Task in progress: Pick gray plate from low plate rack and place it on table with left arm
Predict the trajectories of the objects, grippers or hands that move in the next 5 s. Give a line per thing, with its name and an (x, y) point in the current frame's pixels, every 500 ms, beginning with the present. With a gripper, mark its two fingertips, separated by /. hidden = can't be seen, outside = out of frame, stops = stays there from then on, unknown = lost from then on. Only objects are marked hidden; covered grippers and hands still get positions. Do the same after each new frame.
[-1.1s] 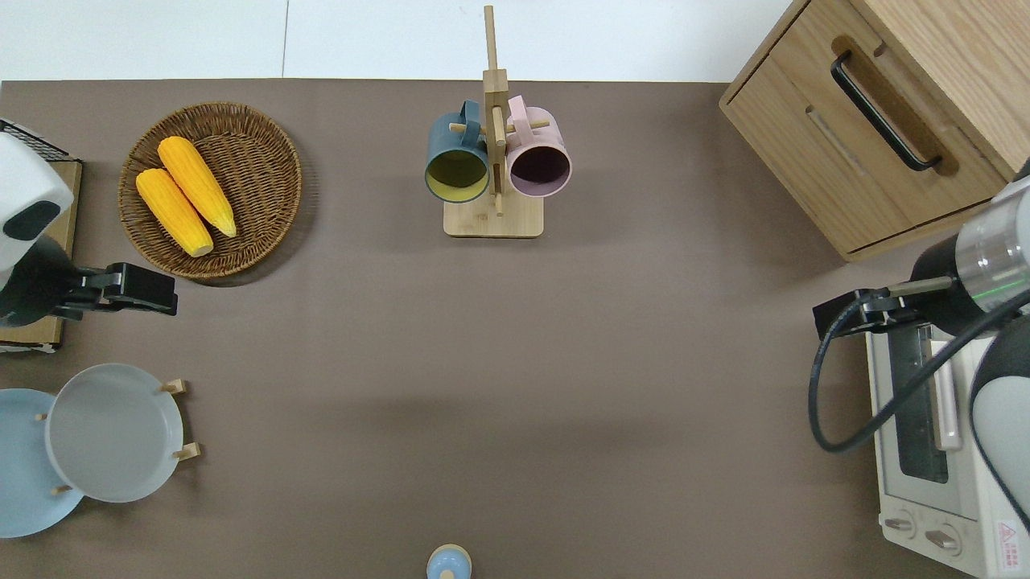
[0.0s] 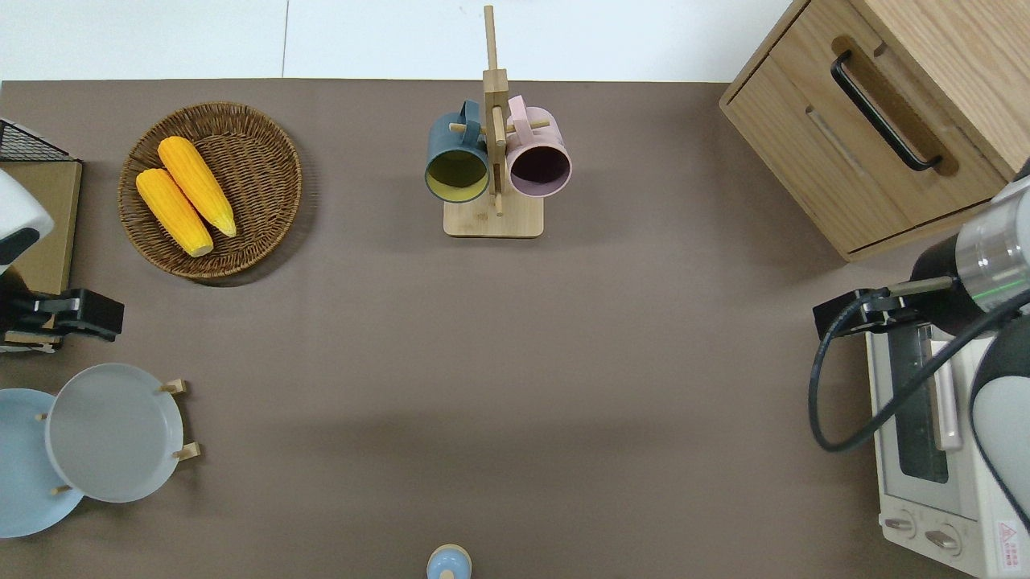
gray plate: (114, 433) (114, 433) (114, 433) (114, 433) (114, 433) (115, 432) (116, 431) (115, 425) (94, 407) stops
robot's left gripper: (103, 336)/outside (24, 384)/outside (9, 421)/outside (40, 431)/outside (70, 433)/outside (95, 439)/(42, 454) (88, 442)/(77, 445) (89, 438)/(81, 441) (66, 415)/(58, 417) (20, 426)/(10, 428) outside

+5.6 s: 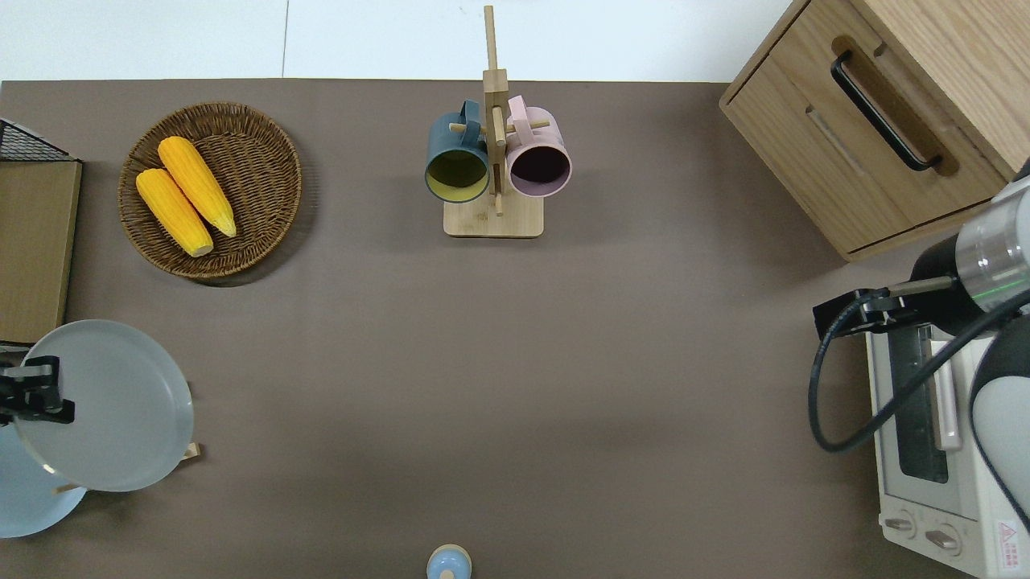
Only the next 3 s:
gray plate: (103, 405) (240, 374) (315, 376) (346, 383) stops
robot's left gripper: (69, 415)/(60, 417) (214, 380)/(208, 383) (301, 381)/(294, 384) (328, 385)/(317, 390) (336, 375)/(284, 394) (300, 365)/(240, 381) (230, 344)/(155, 354)

